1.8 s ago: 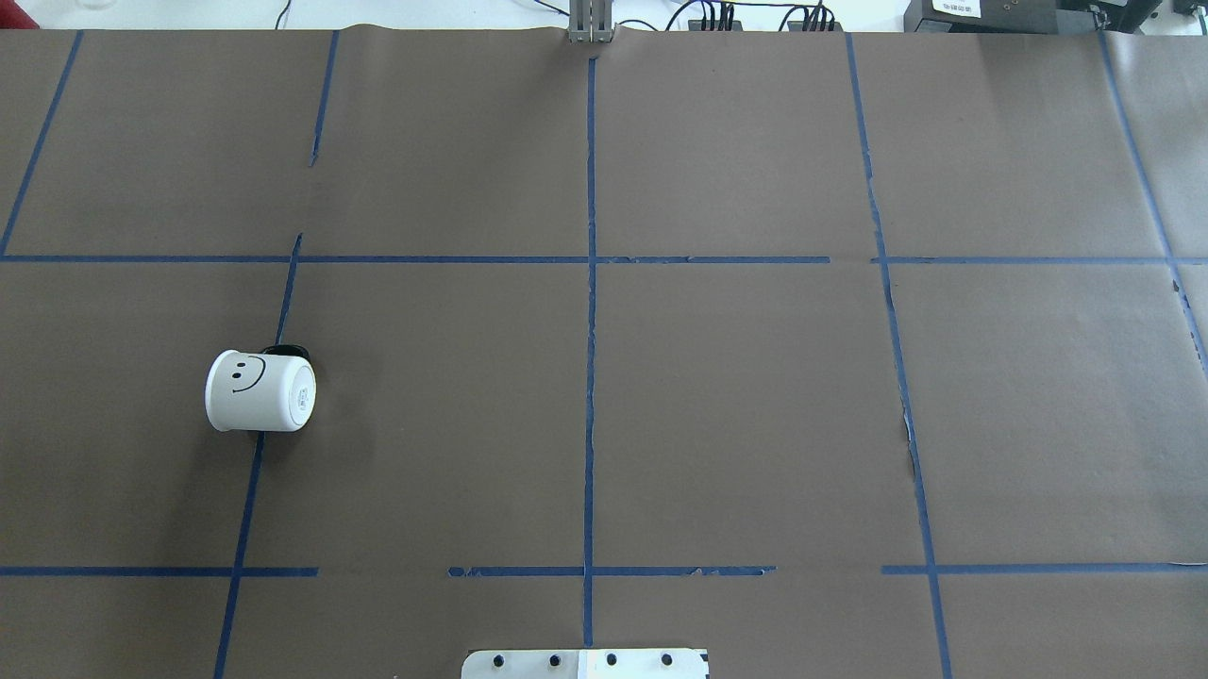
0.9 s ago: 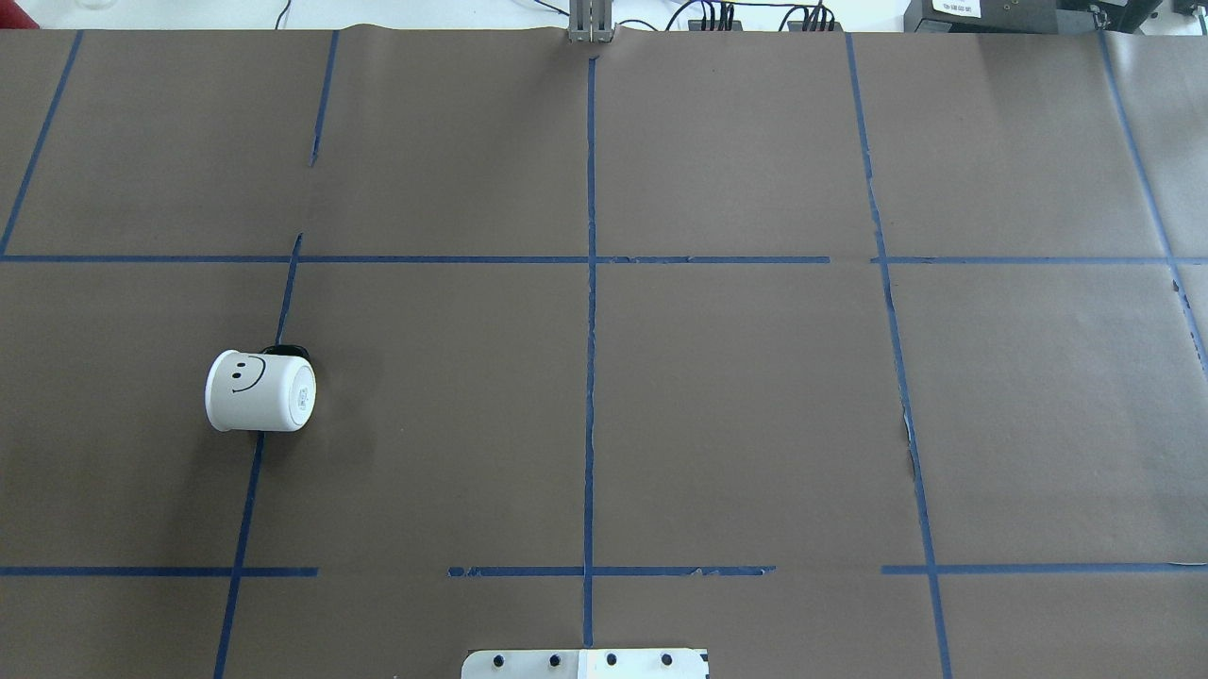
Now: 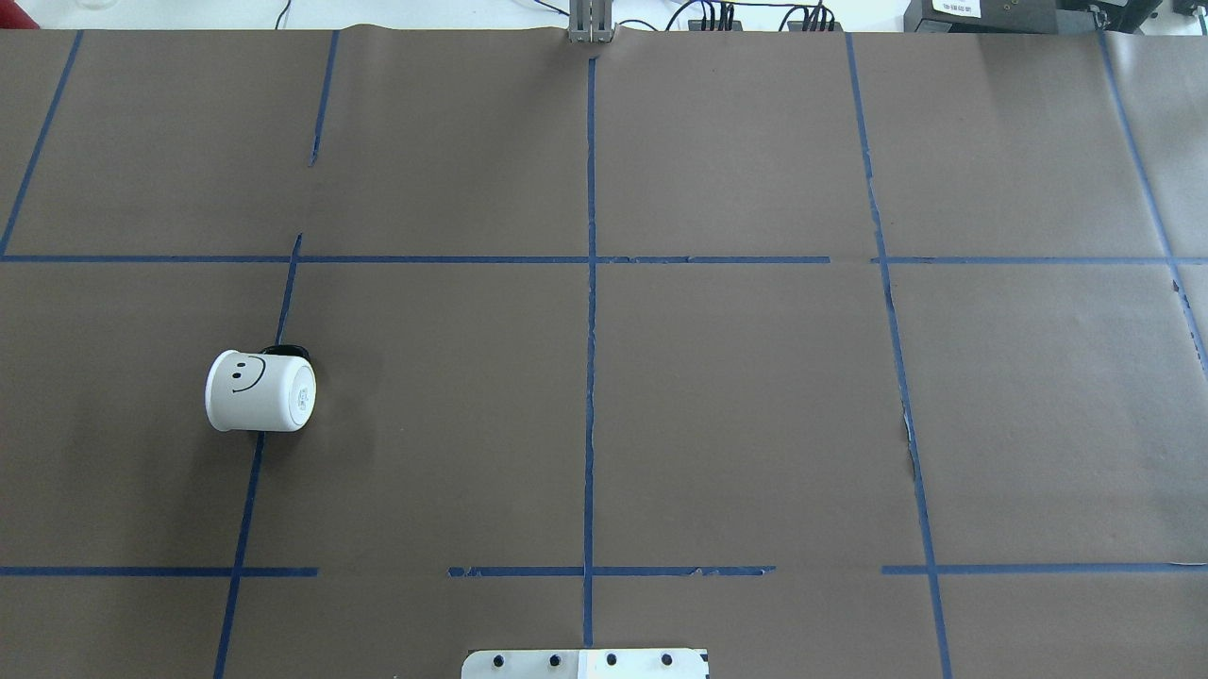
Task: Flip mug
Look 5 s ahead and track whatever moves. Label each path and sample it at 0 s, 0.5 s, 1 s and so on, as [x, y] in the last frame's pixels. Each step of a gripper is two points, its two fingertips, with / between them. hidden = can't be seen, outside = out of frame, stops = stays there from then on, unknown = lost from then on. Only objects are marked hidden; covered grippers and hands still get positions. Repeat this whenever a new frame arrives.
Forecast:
white smiley mug with black handle: [260, 390] [260, 390] [260, 390] [260, 390] [260, 390] [260, 390] [272, 388] [286, 386] [322, 378] [376, 370] [534, 398]
robot's left gripper: outside outside/[45, 268] [127, 305]/[173, 303] [211, 331]/[247, 323] [226, 373]/[257, 366] [234, 392]/[260, 387] [252, 410]/[260, 409] [297, 392]/[299, 391] [357, 372]/[360, 370] [464, 362]/[469, 359] [582, 390]/[587, 387]

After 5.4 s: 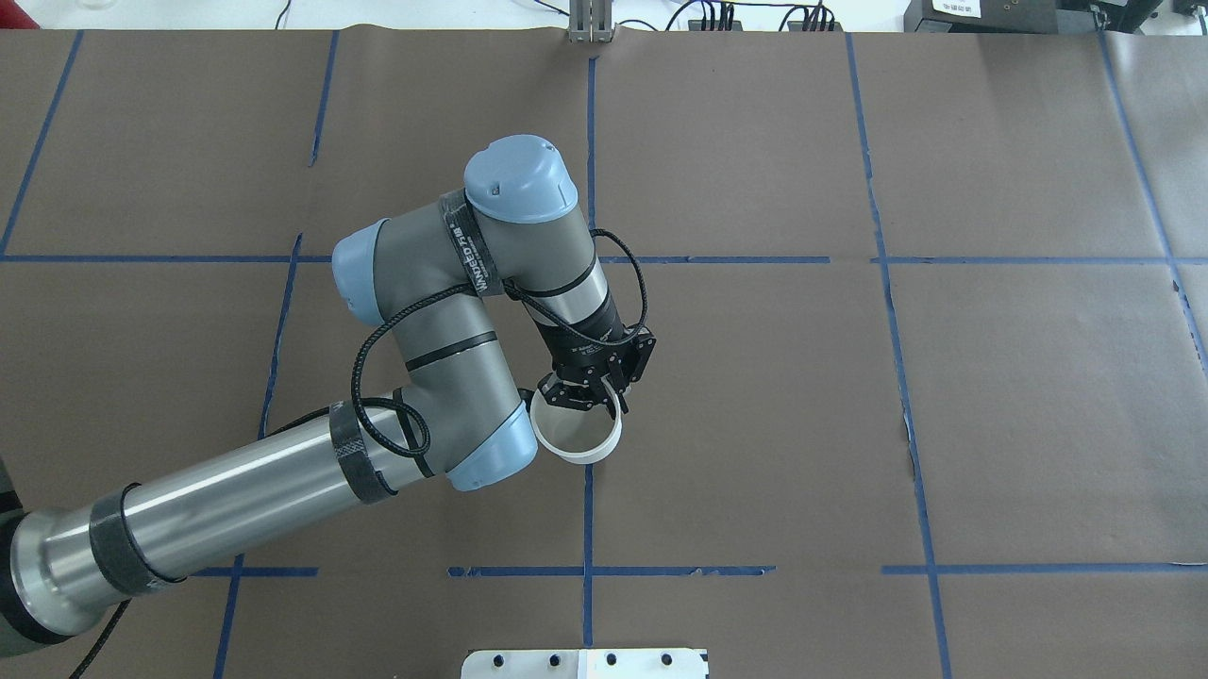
robot's left gripper: [614, 411]/[619, 408] [610, 406]/[615, 404] [606, 408]/[611, 406] [587, 416]/[635, 399] [570, 385]/[645, 357] [444, 327]/[523, 311] [222, 263]/[298, 267] outside/[27, 269] outside outside outside

